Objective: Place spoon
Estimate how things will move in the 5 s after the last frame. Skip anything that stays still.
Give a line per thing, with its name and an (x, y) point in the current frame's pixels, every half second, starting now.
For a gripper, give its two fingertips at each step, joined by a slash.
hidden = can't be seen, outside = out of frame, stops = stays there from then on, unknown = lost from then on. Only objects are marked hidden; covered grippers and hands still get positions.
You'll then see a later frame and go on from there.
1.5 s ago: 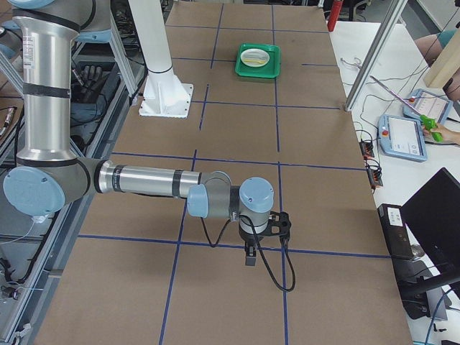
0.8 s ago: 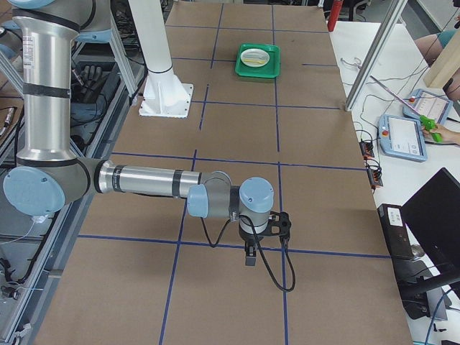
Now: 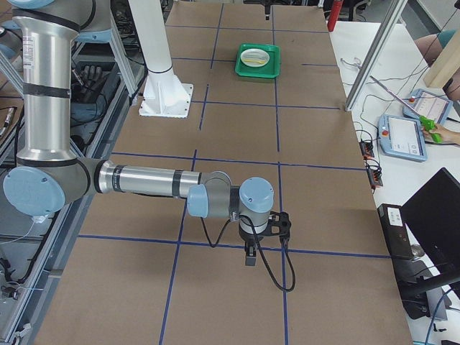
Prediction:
right gripper: (267, 20)/(267, 17) (263, 32)/(263, 29) (259, 44)/(259, 42) (255, 57)/(255, 54) (254, 59)/(254, 57) (252, 61)/(252, 59) (251, 62)/(251, 60) (253, 60)/(253, 58) (254, 58)/(254, 57) (256, 62)/(256, 61) (257, 67)/(257, 65)

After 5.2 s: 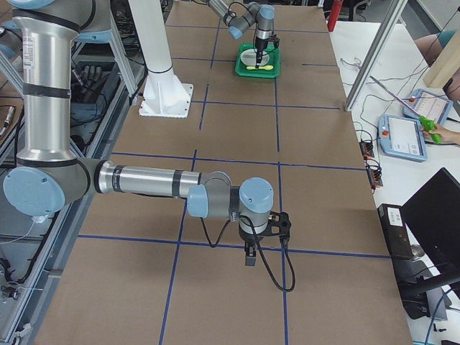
right gripper: (257, 68)/(257, 67) (263, 53)/(263, 51) (269, 37)/(269, 35) (272, 29)/(272, 27) outside outside outside outside outside outside outside

